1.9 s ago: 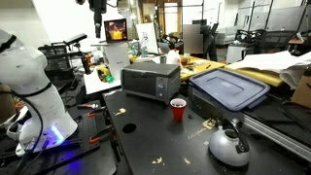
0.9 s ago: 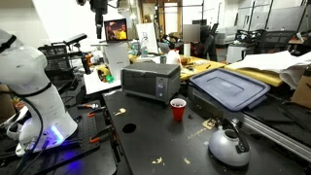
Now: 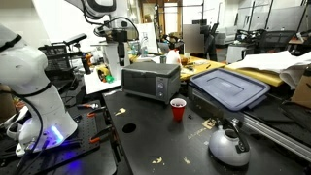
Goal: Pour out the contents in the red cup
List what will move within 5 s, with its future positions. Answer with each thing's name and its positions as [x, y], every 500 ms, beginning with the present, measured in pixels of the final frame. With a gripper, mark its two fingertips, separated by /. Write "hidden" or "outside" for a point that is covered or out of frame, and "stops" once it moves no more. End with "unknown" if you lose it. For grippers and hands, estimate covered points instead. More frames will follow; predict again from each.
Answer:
gripper: [123, 65]/[121, 63] [133, 82]/[132, 78] [138, 90]/[140, 85] [142, 93]/[146, 87] [145, 94]/[151, 87] [152, 94]/[160, 86] [162, 98]/[173, 89] [169, 102]/[182, 94] [176, 107]/[190, 98] [178, 109]/[192, 100] [177, 111]/[191, 103]

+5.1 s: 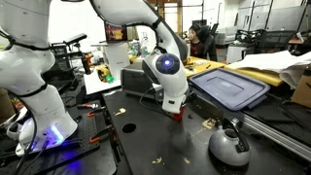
gripper: [175, 113]/[190, 104] [169, 118]/[184, 111] [167, 117]/[182, 110] [167, 116]/[182, 110] [169, 119]/[184, 111] [170, 117]/[184, 110] [173, 116]/[188, 109] [173, 118]/[189, 112] [169, 120]/[185, 117] stops

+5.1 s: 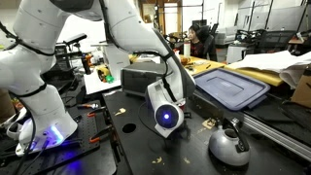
red plastic cup: [178, 109] [178, 109] [178, 109] [176, 110] [177, 109] hidden [170, 108] [167, 104] [163, 101] [159, 97] [155, 94]
gripper: [169, 118]/[184, 116] [169, 117]/[184, 116] [171, 116]/[183, 115] [175, 114]/[181, 114] [176, 116]/[181, 115] [170, 117]/[175, 115] [169, 118]/[174, 115] [168, 112]/[173, 110] [167, 110]/[172, 108] [163, 103]/[168, 102] [159, 97]/[164, 98]

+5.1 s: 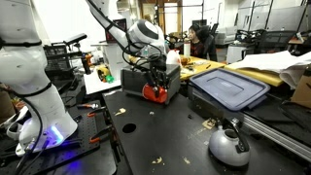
red plastic cup: [155, 93] [154, 104] [156, 106] [159, 107] [162, 108] [161, 109] [160, 115] [159, 119] [161, 113] [164, 108] [168, 109]
gripper: [159, 97]/[164, 98] [157, 108]/[163, 109] [160, 118]/[165, 119] [166, 111]/[171, 113] [166, 107]/[172, 110] [165, 110]/[170, 113] [161, 119]/[167, 121] [159, 126]/[165, 127] [161, 122]/[166, 121] [164, 116]/[169, 114] [167, 118]/[172, 116]

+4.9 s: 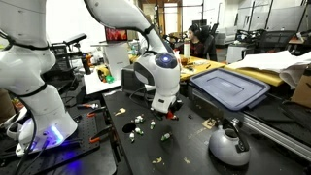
red plastic cup: [168, 108] [171, 109] [173, 111] [175, 115] stops
gripper: [167, 117]/[172, 115] [170, 118]/[175, 117] [172, 118]/[177, 118] [175, 122]/[180, 122] [174, 124]/[180, 125] [172, 122]/[181, 123] [169, 126]/[186, 126] [172, 124]/[190, 120] [174, 119]/[192, 110] [167, 114]/[185, 103] [166, 105]/[180, 94]

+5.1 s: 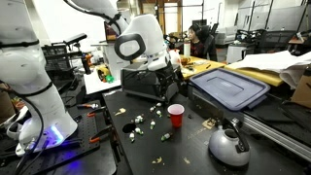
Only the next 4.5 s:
gripper: [168, 101]/[181, 90] [170, 92]/[181, 82] [164, 90]/[173, 82] [163, 100]/[172, 91] [165, 104]/[172, 95] [168, 102]/[173, 93] [170, 103]/[171, 99] [172, 103]/[172, 103] [176, 100]/[176, 100] [176, 104]/[176, 104]

